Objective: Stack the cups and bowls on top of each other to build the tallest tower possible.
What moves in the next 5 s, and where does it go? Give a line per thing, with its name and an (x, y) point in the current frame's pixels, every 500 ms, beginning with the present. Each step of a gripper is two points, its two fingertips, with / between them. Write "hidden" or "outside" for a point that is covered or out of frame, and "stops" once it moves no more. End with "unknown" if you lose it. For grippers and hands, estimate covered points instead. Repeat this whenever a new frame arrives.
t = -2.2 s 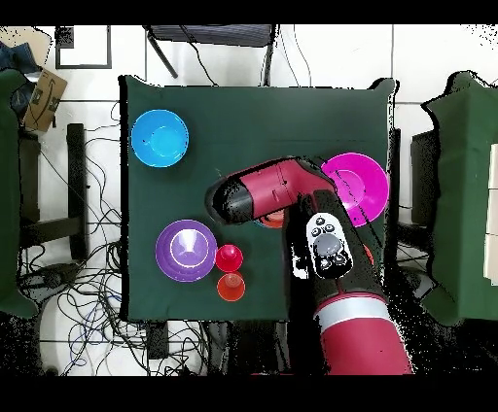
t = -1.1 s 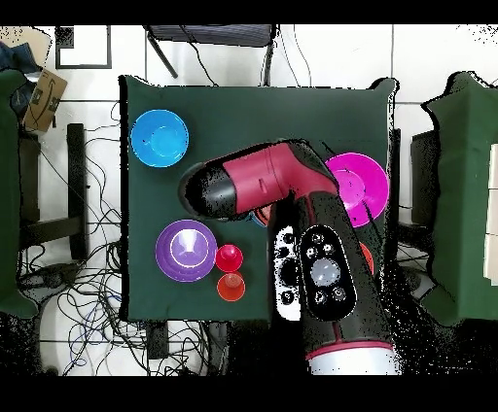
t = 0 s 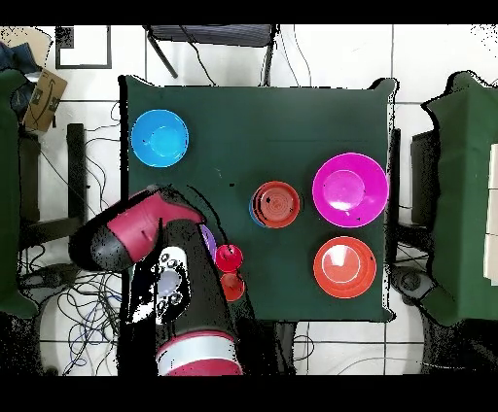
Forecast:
gripper: (156, 211)/(172, 213) (162, 235)/(176, 238) (179, 239)/(192, 243) (183, 238)/(196, 243) (176, 228)/(189, 235) (157, 229)/(171, 235) (141, 249)/(154, 254) (151, 258)/(164, 262) (159, 255)/(172, 260) (161, 248)/(173, 253) (167, 247)/(169, 248)

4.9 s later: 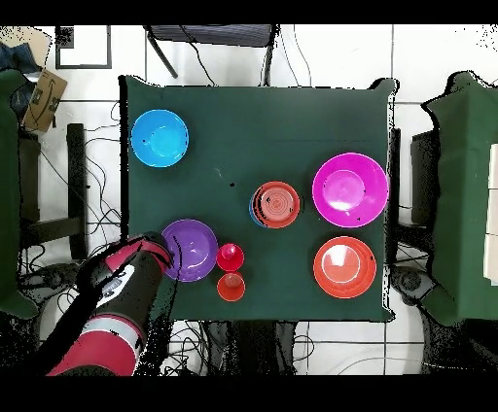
purple bowl: (188, 250) (192, 254) (184, 268) (180, 261) (190, 249) (229, 231) (262, 219) (279, 213) hidden (266, 215) (257, 218)
gripper: (165, 248)/(170, 250) (168, 249)/(168, 249) (160, 254)/(160, 254) (154, 241)/(154, 241) (159, 228)/(159, 228) (197, 209)/(197, 209) (244, 193)/(244, 193) (256, 192)/(256, 192) (257, 196)/(257, 196) (250, 193)/(250, 193) (244, 195)/(244, 195)

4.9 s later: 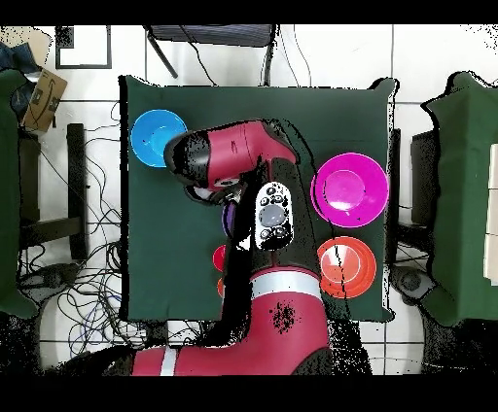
purple bowl: (258, 218) hidden hidden (286, 174) (284, 175) (284, 176) (283, 180) (277, 189) (272, 197) stops
gripper: (245, 195)/(245, 195) (247, 191)/(247, 191) (263, 172)/(263, 172) (264, 165)/(264, 165) (260, 173)/(260, 173) (261, 172)/(261, 172) (259, 172)/(259, 172) (251, 185)/(251, 185) (248, 193)/(248, 193) stops

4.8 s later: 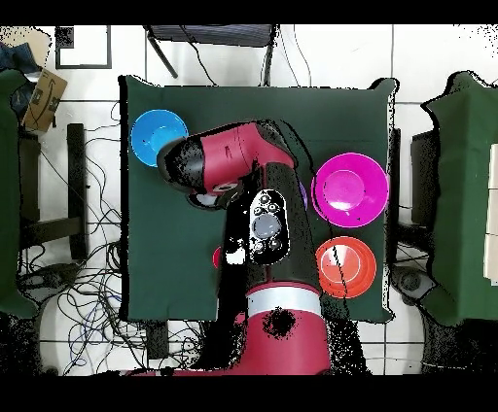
gripper: (248, 193)/(248, 193) (248, 199)/(248, 199) (251, 208)/(251, 208) (252, 208)/(252, 208) (251, 200)/(251, 200) (252, 199)/(252, 199) (254, 199)/(254, 199) (255, 199)/(255, 199) (253, 196)/(253, 196) (253, 198)/(253, 198) (245, 200)/(260, 206)

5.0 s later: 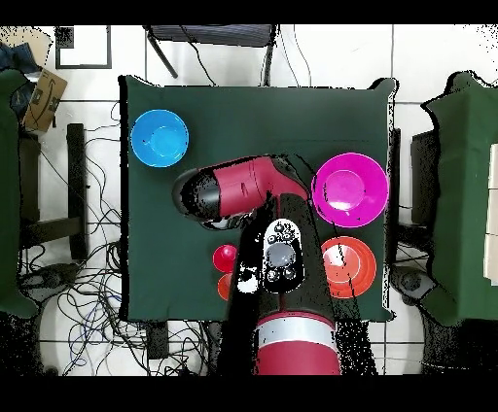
gripper: (245, 201)/(260, 206) (245, 201)/(260, 206) (247, 201)/(262, 207) (241, 202)/(256, 208) (227, 200)/(242, 206) (212, 198)/(227, 204) (216, 195)/(231, 203) (250, 180)/(267, 191) (261, 166)/(277, 177) (258, 119)/(275, 130) (269, 93)/(286, 104)

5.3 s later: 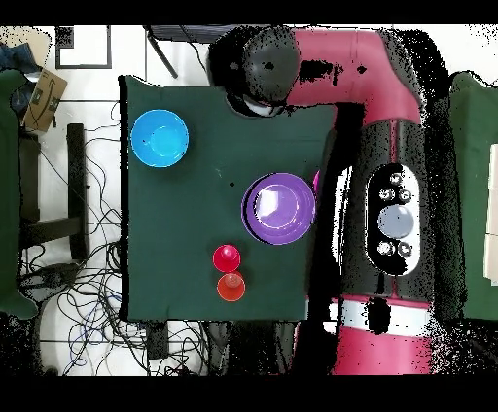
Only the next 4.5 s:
gripper: (276, 80)/(294, 91) (290, 76)/(306, 85) (290, 93)/(306, 102) (296, 108)/(311, 116) (302, 115)/(317, 124) (303, 132)/(317, 140) (300, 147)/(313, 155) (300, 153)/(313, 160) stops

